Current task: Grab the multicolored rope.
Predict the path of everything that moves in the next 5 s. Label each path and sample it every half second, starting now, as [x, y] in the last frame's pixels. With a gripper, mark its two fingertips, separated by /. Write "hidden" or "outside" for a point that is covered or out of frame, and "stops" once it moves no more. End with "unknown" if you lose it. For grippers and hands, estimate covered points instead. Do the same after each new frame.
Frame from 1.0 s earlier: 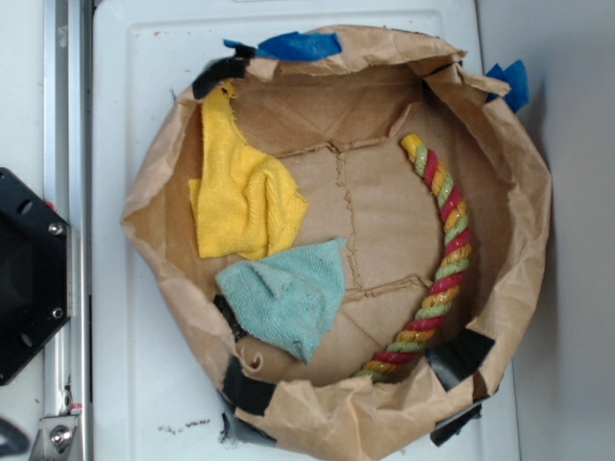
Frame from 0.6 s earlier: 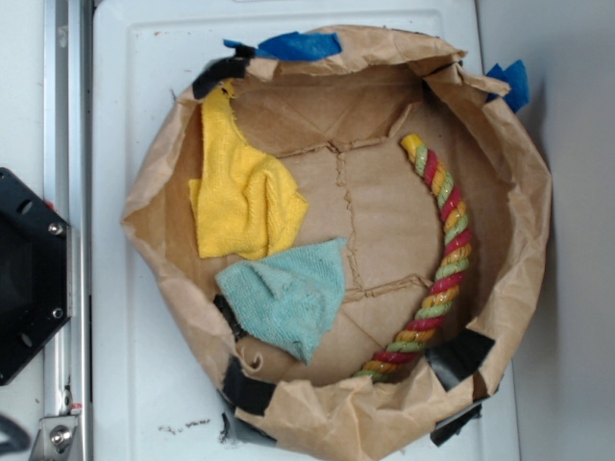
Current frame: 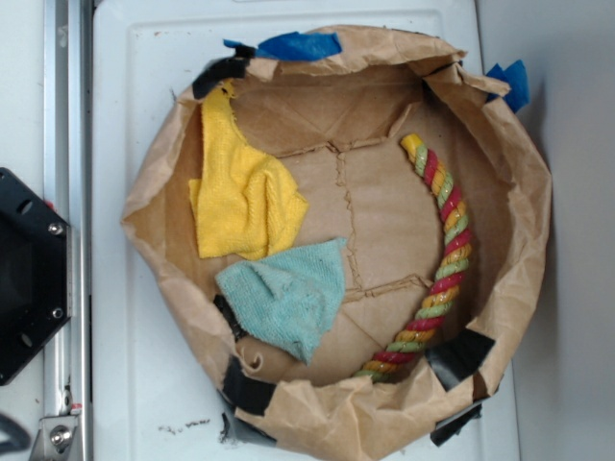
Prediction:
multicolored twisted rope: [452, 271] [452, 271] [452, 271] [452, 271] [452, 271] [452, 271] [452, 271] [452, 271] [455, 270] [463, 268] [471, 266]
teal cloth: [287, 295] [287, 295] [287, 295] [287, 295] [287, 295] [287, 295] [287, 295] [287, 295] [301, 298] [337, 305] [372, 312]
yellow cloth: [241, 192] [241, 192] [241, 192] [241, 192] [241, 192] [241, 192] [241, 192] [241, 192] [252, 195] [278, 203] [305, 210]
brown paper bag: [344, 238] [344, 238] [344, 238] [344, 238] [344, 238] [344, 238] [344, 238] [344, 238] [355, 240] [387, 244] [420, 248]
black robot gripper: outside outside [163, 279]/[192, 322] [267, 235]/[264, 282] [290, 223]/[281, 271] [341, 201]/[343, 252] [334, 245]/[349, 293] [366, 271]/[385, 318] [402, 285]/[427, 325] [428, 264]/[457, 301] [453, 244]/[488, 277]

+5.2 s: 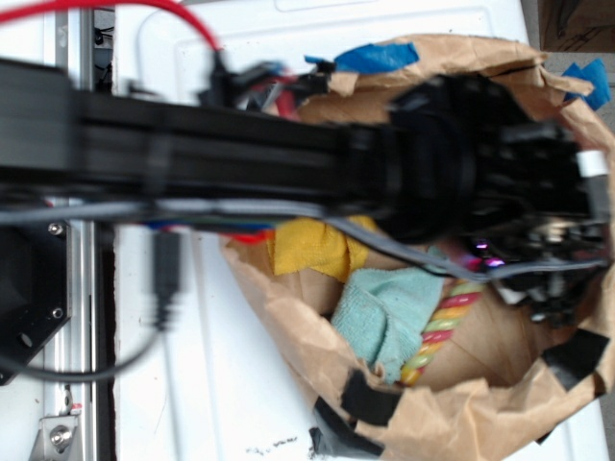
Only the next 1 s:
multicolored twisted rope: [475, 265] [390, 264] [271, 255]
teal cloth: [386, 315] [347, 310] [361, 319]
black robot gripper: [463, 235]/[500, 267] [355, 250]/[378, 280] [229, 261]/[248, 290]

